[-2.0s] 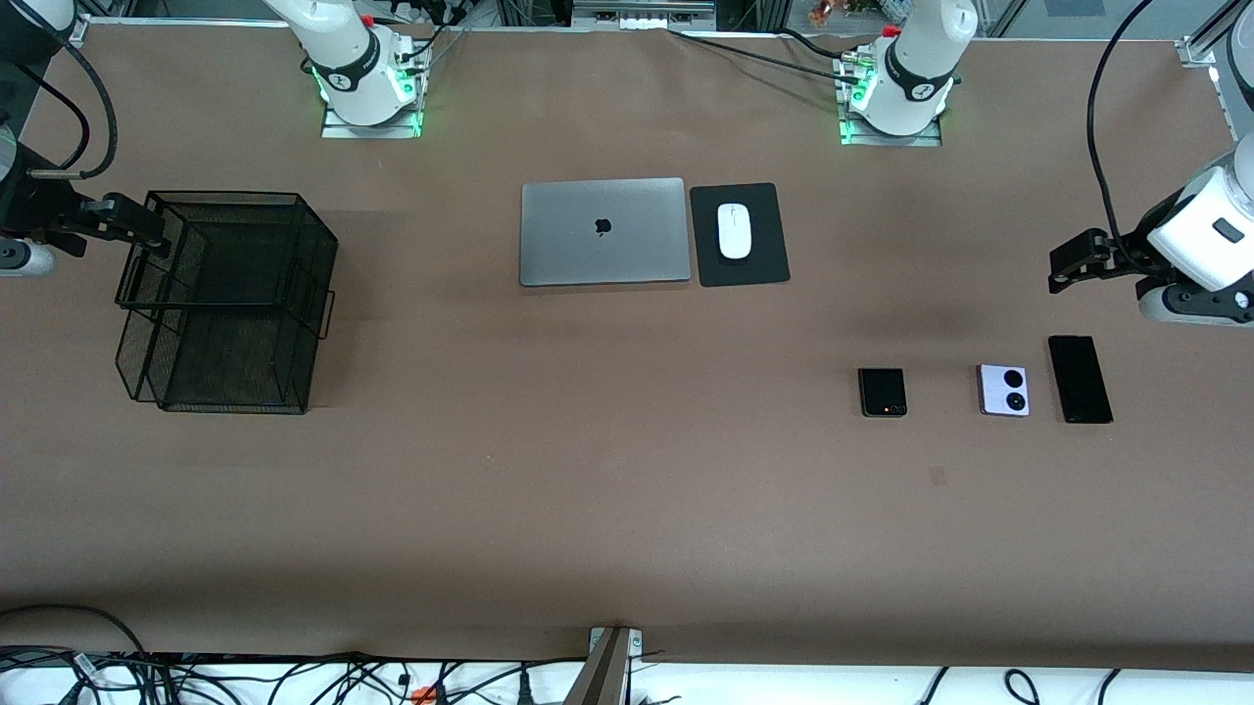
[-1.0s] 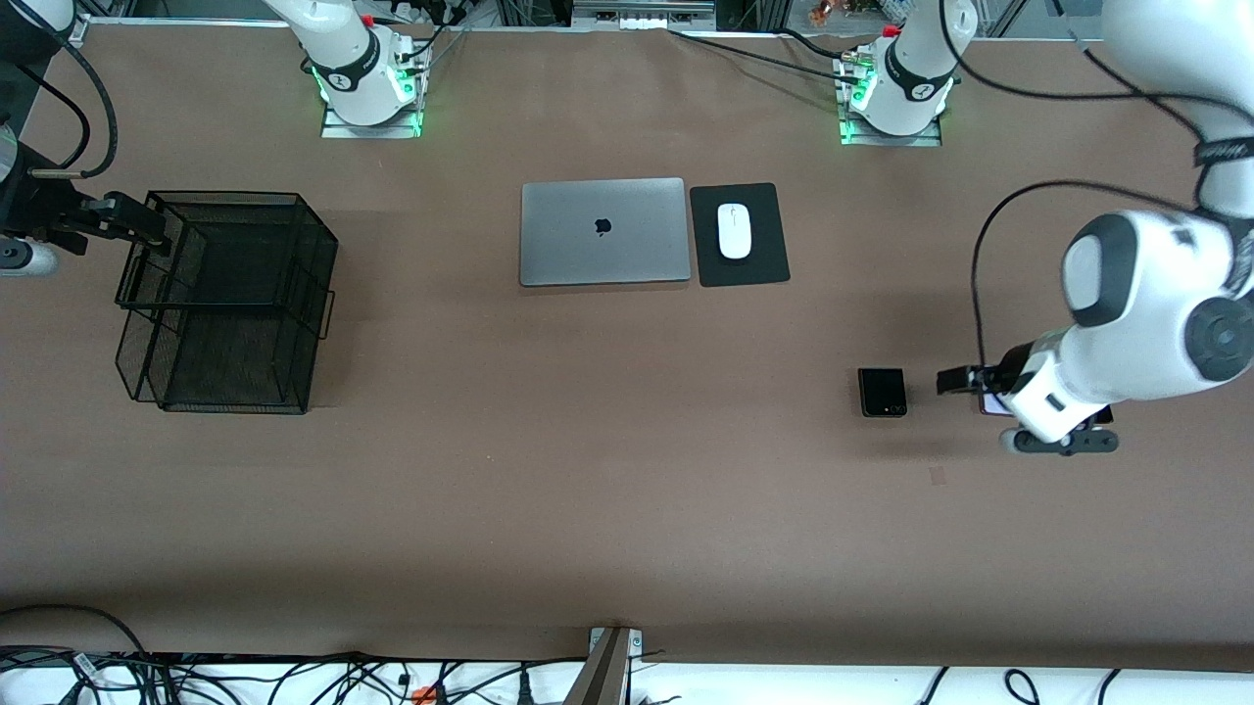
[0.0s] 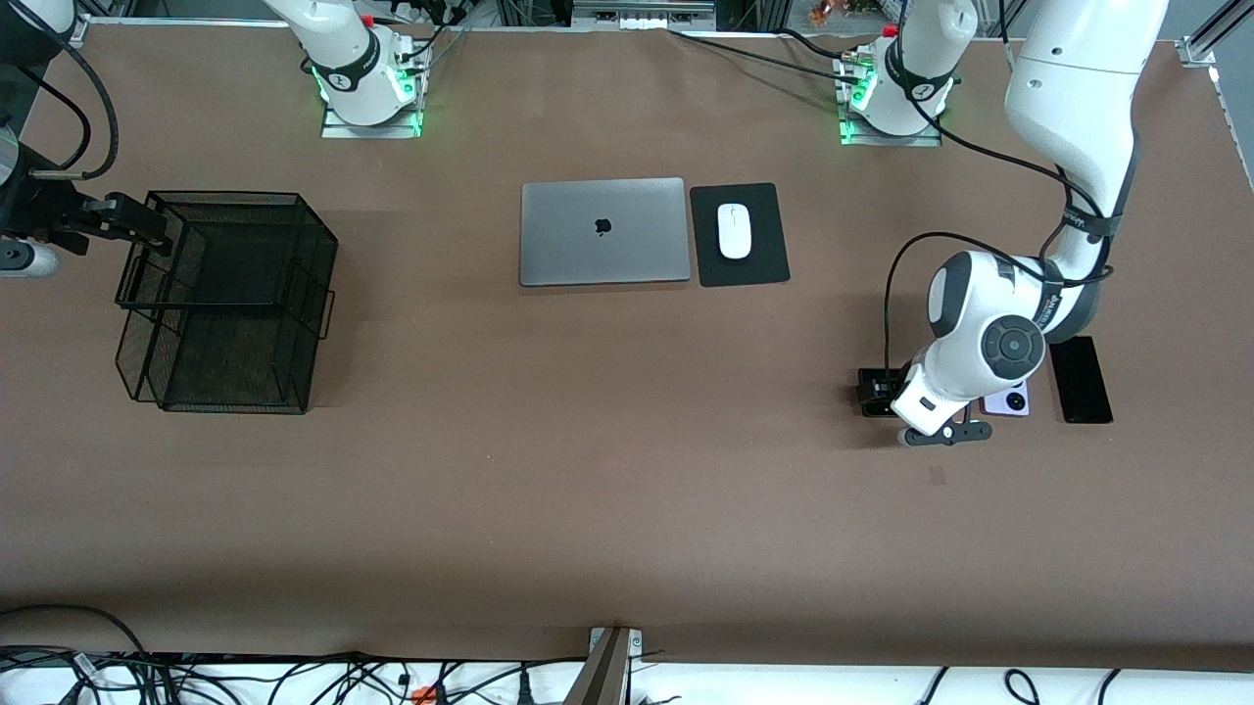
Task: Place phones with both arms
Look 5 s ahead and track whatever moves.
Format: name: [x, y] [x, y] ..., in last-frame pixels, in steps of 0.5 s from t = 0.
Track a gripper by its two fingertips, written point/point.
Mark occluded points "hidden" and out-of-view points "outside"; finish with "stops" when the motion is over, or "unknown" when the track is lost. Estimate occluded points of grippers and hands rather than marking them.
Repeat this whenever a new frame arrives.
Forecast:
small black folded phone: [882, 392] [882, 392] [882, 392] [882, 392] [882, 392] [882, 392] [882, 392] [882, 395] [854, 394] [768, 375] [679, 362]
robot's left gripper: [865, 398]/[916, 393] [864, 399]/[914, 395] [862, 397]/[912, 392] [856, 396]/[906, 392] [857, 397]/[907, 393] [857, 398]/[907, 394] [856, 399]/[905, 394] [861, 401]/[902, 398] [834, 402]/[877, 399] [742, 378]/[788, 375] [658, 365]/[703, 362]

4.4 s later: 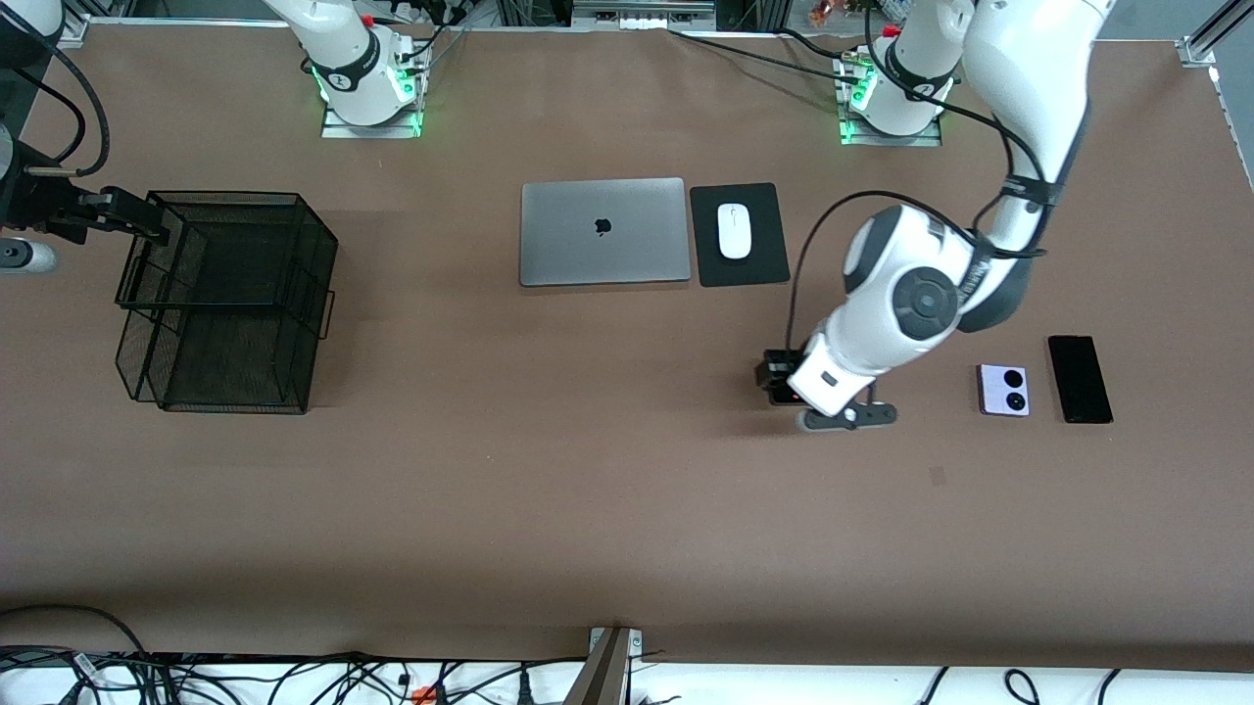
small black folded phone: [788, 378] [698, 365] hidden hidden hidden hidden hidden [590, 366] stops
robot's left gripper: [762, 383]/[807, 380] [673, 367]/[718, 364] [609, 367]/[653, 365] [578, 374]/[620, 366] [564, 366]/[605, 359] [567, 372]/[609, 365] [570, 390]/[621, 380] [668, 434]/[722, 417] [836, 459]/[892, 443] [970, 436]/[1027, 431] [1003, 403]/[1056, 407]
robot's right gripper: [87, 237]/[163, 240] [86, 237]/[162, 240] [82, 237]/[157, 240] [82, 237]/[157, 241] [82, 237]/[157, 241] [86, 238]/[161, 241] [86, 238]/[161, 241] [89, 239]/[165, 241] [253, 276]/[320, 266] [436, 340]/[492, 327] [503, 373]/[557, 365]

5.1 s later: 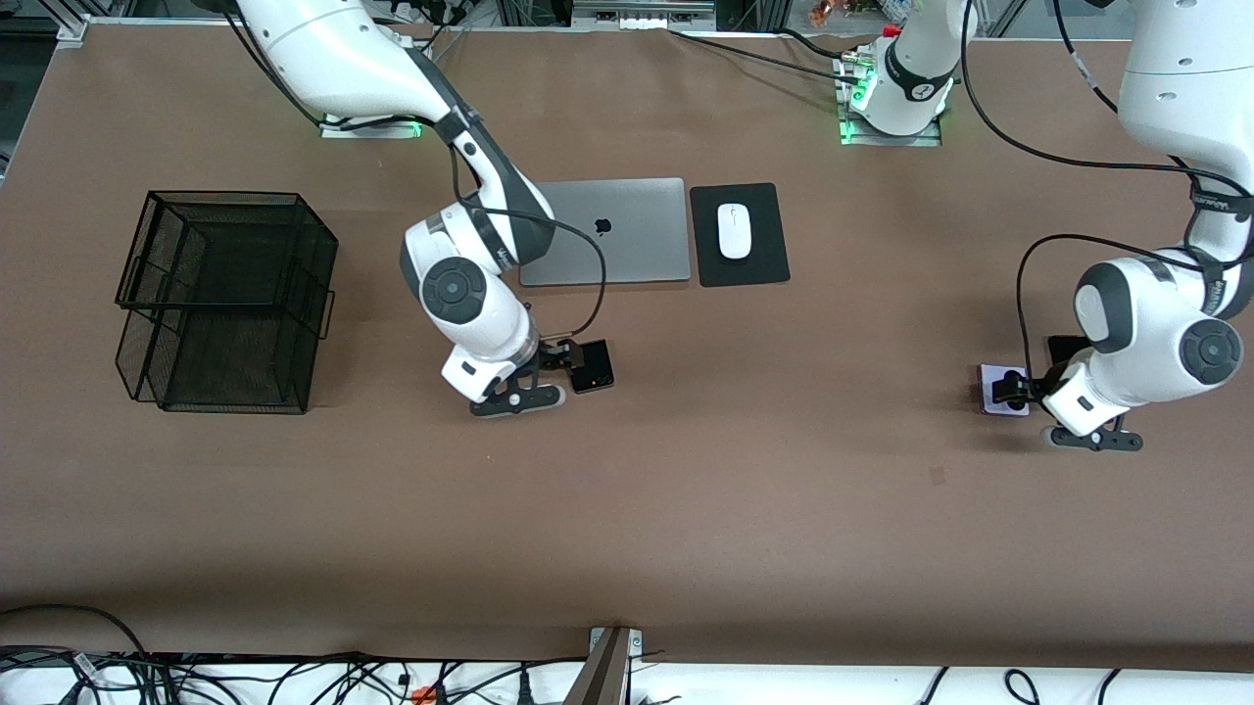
small black folded phone: [590, 366] [590, 366] [590, 366] [581, 366] [539, 366] [497, 366] [336, 356] [183, 311] [156, 287] [161, 273] [168, 260]
lavender folded phone: [1005, 390] [1005, 390] [1005, 390] [1005, 391] [1004, 396] [1003, 401] [925, 401] [735, 403] [636, 390] hidden hidden
robot's left gripper: [996, 398]/[1049, 402] [981, 383]/[1031, 387] [978, 382]/[1028, 387] [974, 382]/[1024, 386] [974, 385]/[1021, 389] [978, 396]/[1022, 400] [893, 397]/[941, 397] [705, 402]/[752, 396] [607, 389]/[652, 385] [585, 376]/[627, 372] [584, 375]/[627, 370]
robot's right gripper: [512, 378]/[565, 370] [559, 359]/[609, 351] [560, 364]/[609, 355] [567, 366]/[614, 355] [566, 372]/[606, 363] [474, 378]/[522, 377] [307, 344]/[359, 344] [165, 299]/[219, 306] [131, 272]/[179, 279] [146, 261]/[192, 267] [149, 247]/[193, 254]

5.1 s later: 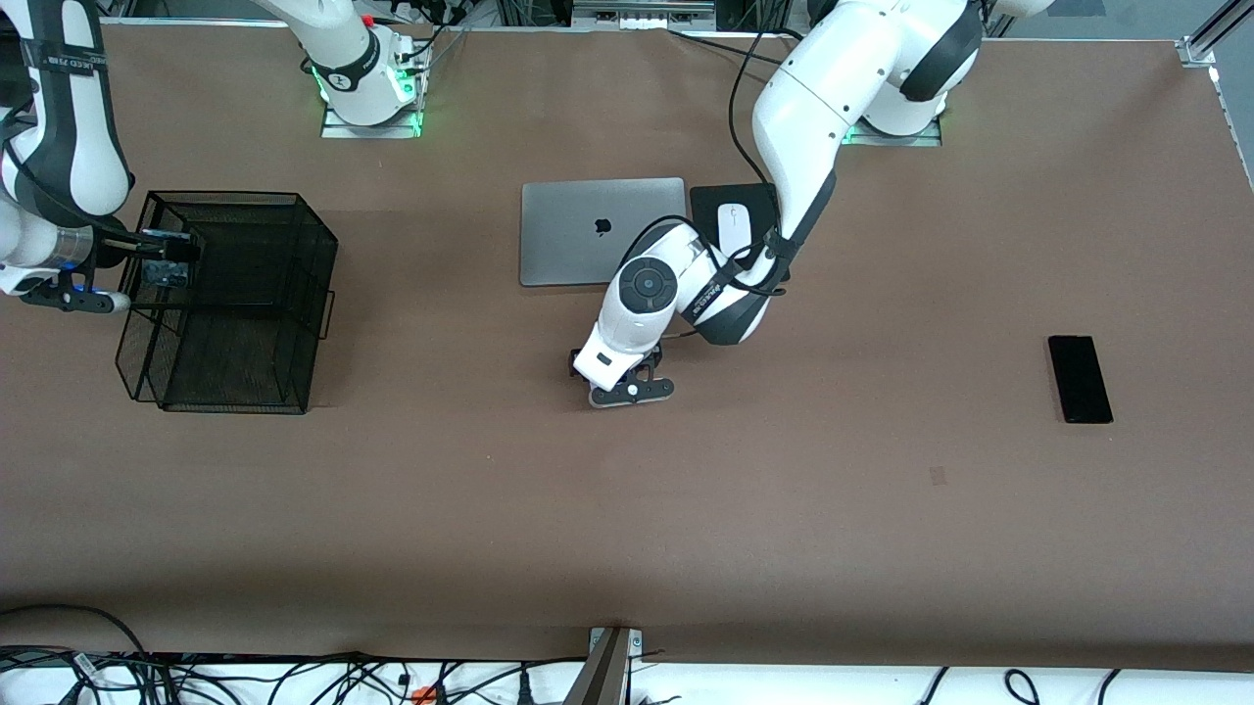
lavender folded phone: hidden hidden [611, 378] [611, 378] [611, 378] [611, 378] [611, 378] [611, 378] [570, 374] [427, 364] [284, 307]
robot's left gripper: [585, 376]/[629, 371] [597, 404]/[648, 394] [769, 441]/[824, 419] [981, 426]/[1034, 406] [1054, 396]/[1106, 383] [1082, 377]/[1131, 369] [1056, 384]/[1104, 379] stops
robot's right gripper: [150, 247]/[194, 253] [148, 244]/[200, 252] [155, 276]/[213, 277] [269, 335]/[328, 323] [443, 375]/[499, 367] [571, 365]/[624, 363] [583, 375]/[633, 376] [587, 376]/[630, 376] [553, 375]/[599, 377] [392, 356]/[446, 361] [237, 300]/[294, 308]

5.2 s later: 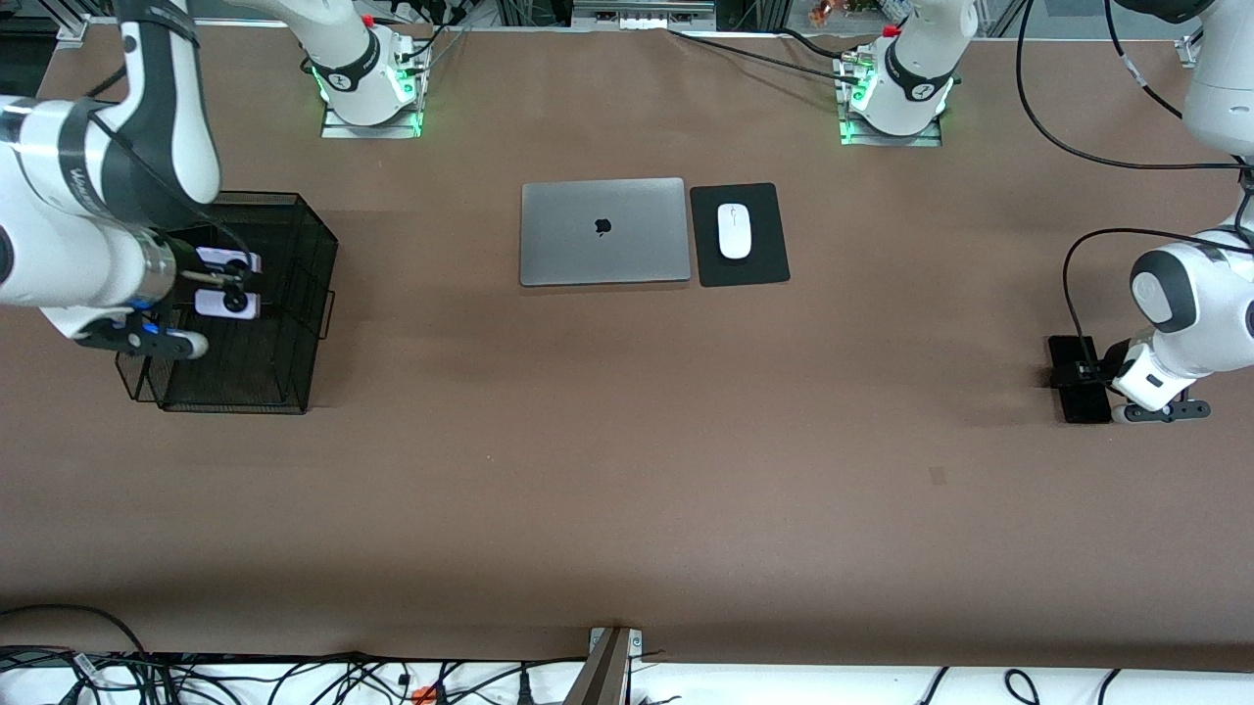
lavender folded phone: [227, 284] [233, 248] [244, 237] [243, 241] [244, 249] [241, 251] [241, 251] [241, 251] [241, 251] hidden hidden
long black smartphone: [1080, 378] [1082, 382] [1061, 391] [895, 394] [727, 378] [636, 371] [611, 366] [611, 380] stops
robot's left gripper: [1055, 383]/[1104, 379] [1059, 385]/[1099, 382] [1037, 393]/[1082, 394] [864, 400]/[910, 397] [692, 385]/[737, 379] [611, 373]/[655, 368] [588, 370]/[629, 368] [587, 386]/[628, 383] [583, 400]/[634, 396] [721, 455]/[778, 438] [935, 416]/[1004, 409]
robot's right gripper: [203, 275]/[260, 284] [209, 239]/[260, 247] [223, 228]/[269, 236] [222, 232]/[267, 238] [215, 238]/[266, 244] [189, 248]/[247, 252] [198, 279]/[266, 280] [216, 301]/[282, 303] [213, 300]/[279, 304] [216, 312]/[283, 315] [325, 330]/[390, 322]

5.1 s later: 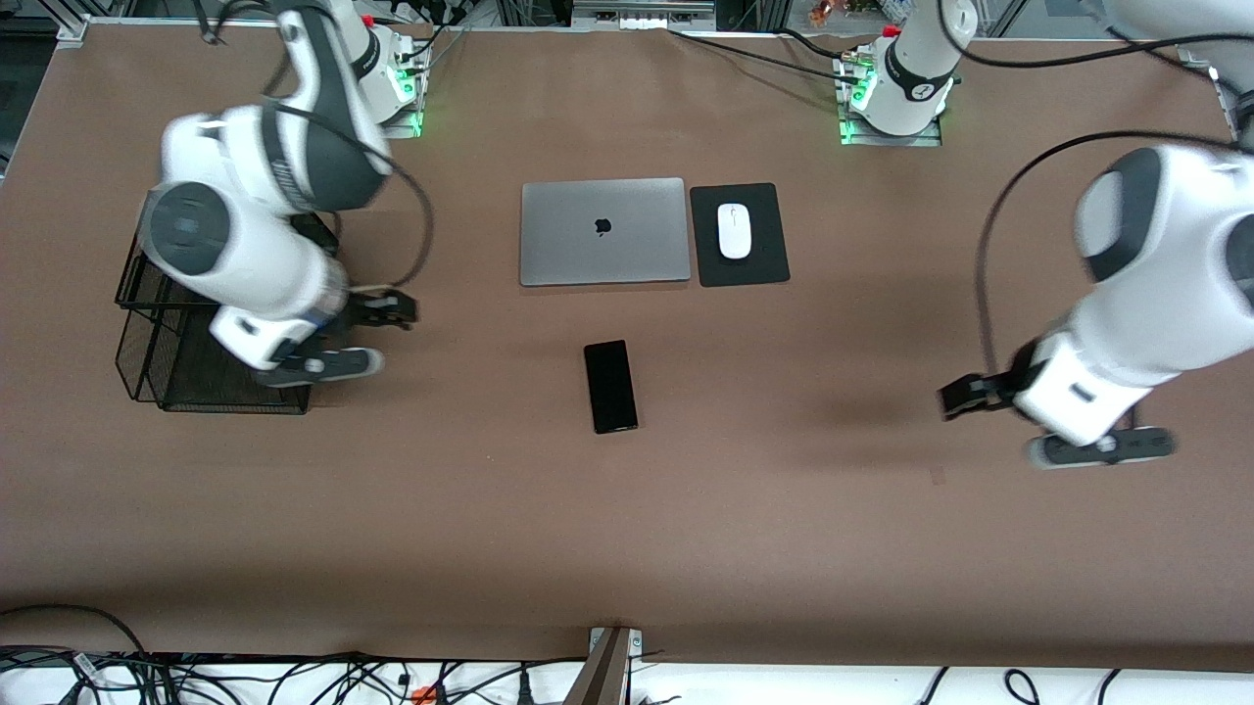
long black smartphone: [611, 386] [611, 386] [611, 386] [611, 386] [614, 386] [576, 392] [487, 407] [360, 416] [217, 423] [203, 383] [204, 366]
robot's left gripper: [953, 410]/[1023, 405] [1042, 376]/[1113, 381] [1060, 376]/[1133, 380] [1077, 368]/[1154, 373] [1070, 360]/[1151, 366] [1056, 342]/[1135, 348] [1056, 341]/[1137, 347] [1050, 342]/[1132, 350] [1055, 342]/[1137, 350] [1060, 329]/[1143, 337] [1065, 327]/[1150, 335]
robot's right gripper: [341, 332]/[406, 324] [481, 363]/[540, 363] [581, 377]/[634, 370] [584, 382]/[634, 372] [588, 389]/[636, 381] [591, 391]/[632, 385] [495, 404]/[543, 400] [305, 429]/[356, 426] [183, 428]/[236, 417] [171, 381]/[220, 374] [193, 354]/[238, 350]

